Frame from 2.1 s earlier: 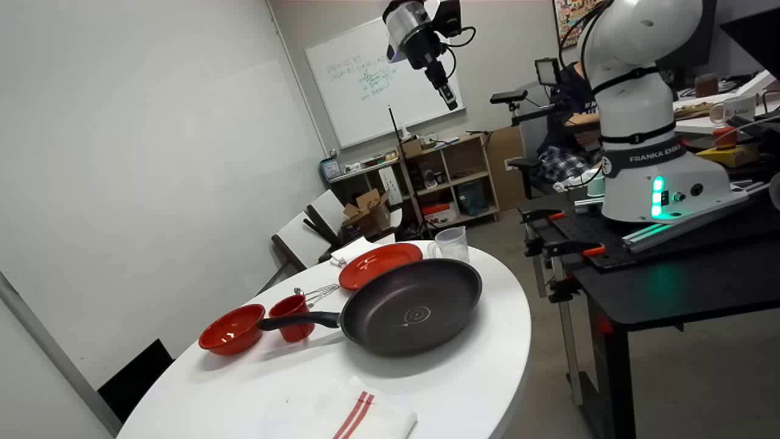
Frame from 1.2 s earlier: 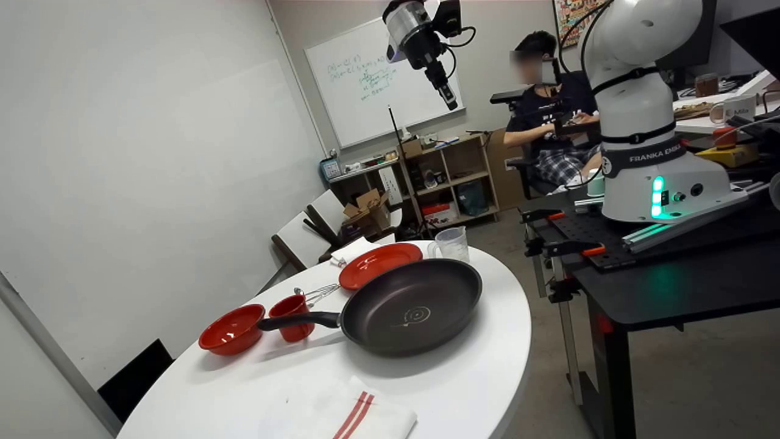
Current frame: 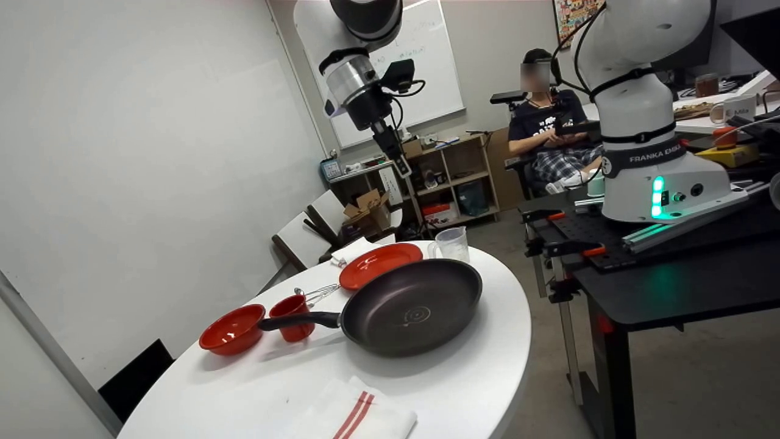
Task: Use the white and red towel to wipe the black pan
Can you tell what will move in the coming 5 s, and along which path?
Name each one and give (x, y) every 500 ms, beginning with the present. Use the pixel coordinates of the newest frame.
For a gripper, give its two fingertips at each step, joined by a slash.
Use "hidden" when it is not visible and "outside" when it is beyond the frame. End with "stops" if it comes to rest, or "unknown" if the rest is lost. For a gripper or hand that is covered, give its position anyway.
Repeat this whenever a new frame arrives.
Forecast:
gripper: (405, 173)/(407, 176) (367, 205)/(367, 215) (336, 240)/(322, 258) (326, 280)/(305, 304) (317, 309)/(289, 336) (323, 337)/(296, 370) (337, 351)/(323, 385) (346, 350)/(345, 380) (348, 357)/(346, 388) (339, 364)/(330, 399) (338, 370)/(328, 407)

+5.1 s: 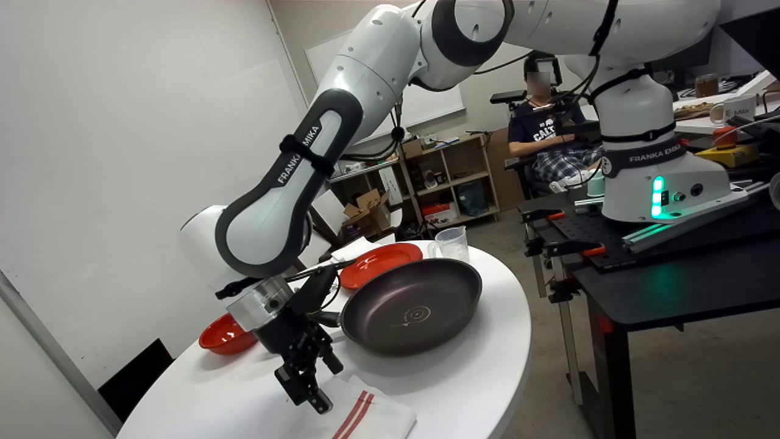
white towel with red stripes: (349, 422) (349, 422) (347, 422) (346, 422) (325, 409) (282, 352) (279, 279) (316, 222) (352, 216) (376, 233) (389, 251)
gripper: (339, 371)/(329, 408) (346, 378)/(338, 416) (346, 389)/(341, 414) (341, 400)/(340, 404) (326, 387)/(325, 391) (270, 316)/(267, 319) (262, 236)/(259, 238) (308, 193)/(306, 194) (343, 187)/(341, 188) (365, 204)/(363, 205) (383, 221)/(382, 222)

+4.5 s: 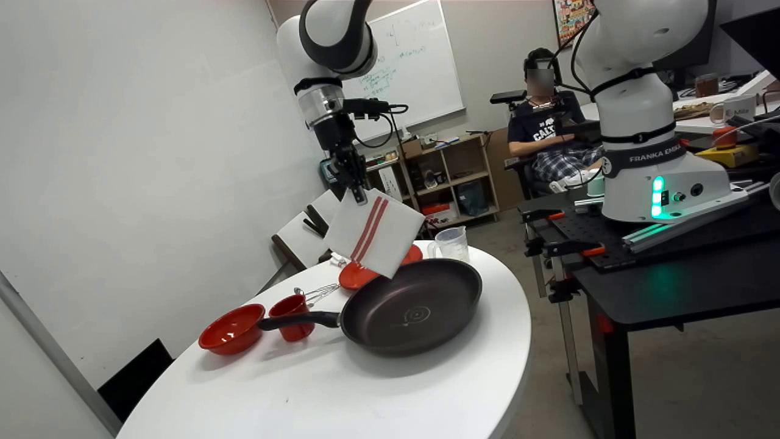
white towel with red stripes: (375, 232) (388, 250) (401, 268) (412, 286) (414, 294) (411, 297) (412, 300) (413, 305) (411, 313) (407, 317) (400, 302)
gripper: (364, 203)/(362, 204) (382, 220)/(381, 221) (391, 238)/(389, 239) (402, 260)/(401, 262) (403, 269)/(402, 271) (404, 274)/(403, 277) (405, 280)/(404, 282) (406, 287)/(406, 289) (404, 298)/(404, 301) (397, 309)/(397, 312) (395, 279)/(394, 282)

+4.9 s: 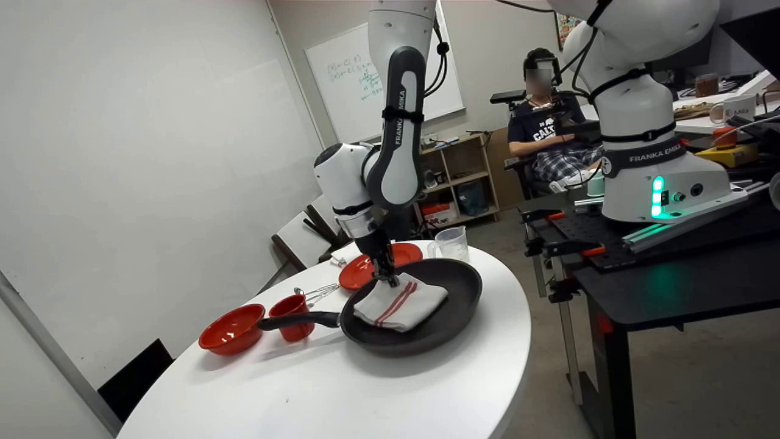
white towel with red stripes: (400, 302) (404, 301) (407, 300) (412, 312) (408, 316) (398, 314) (399, 305) (414, 294) (420, 295) (424, 300) (428, 305)
gripper: (394, 284)/(394, 286) (398, 272)/(398, 274) (401, 282)/(400, 285) (408, 298)/(408, 301) (404, 306)/(403, 309) (389, 303)/(388, 306) (387, 286)/(387, 289) (408, 279)/(408, 282) (431, 274)/(431, 277) (442, 280)/(441, 282) (440, 287)/(438, 289)

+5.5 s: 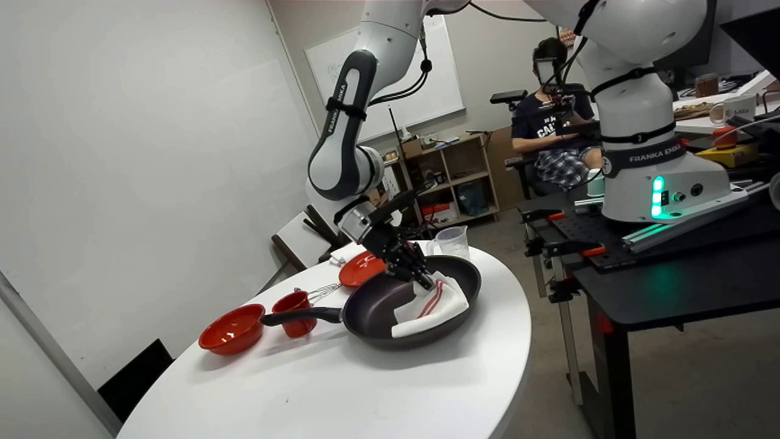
white towel with red stripes: (433, 306) (429, 302) (417, 291) (399, 302) (395, 314) (407, 311) (419, 294) (411, 292) (397, 307) (415, 304) (439, 297)
gripper: (436, 286)/(434, 288) (430, 286)/(430, 289) (412, 280)/(412, 283) (385, 292)/(385, 295) (374, 308)/(374, 311) (398, 299)/(397, 301) (416, 280)/(416, 282) (406, 277)/(406, 280) (383, 294)/(383, 297) (406, 310)/(406, 312) (440, 289)/(440, 291)

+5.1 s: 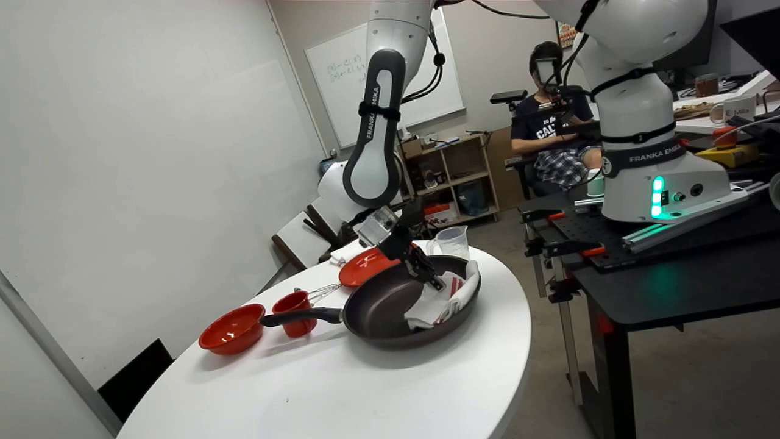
white towel with red stripes: (442, 296) (438, 284) (423, 283) (405, 298) (391, 301) (393, 311) (416, 311) (428, 296) (422, 289) (407, 295) (391, 301)
gripper: (441, 287)/(442, 289) (434, 269)/(434, 271) (412, 272)/(413, 274) (388, 288)/(389, 290) (370, 295)/(371, 297) (368, 313)/(369, 316) (402, 305)/(402, 307) (417, 283)/(417, 285) (418, 275)/(419, 278) (394, 285)/(394, 287) (365, 297)/(365, 299)

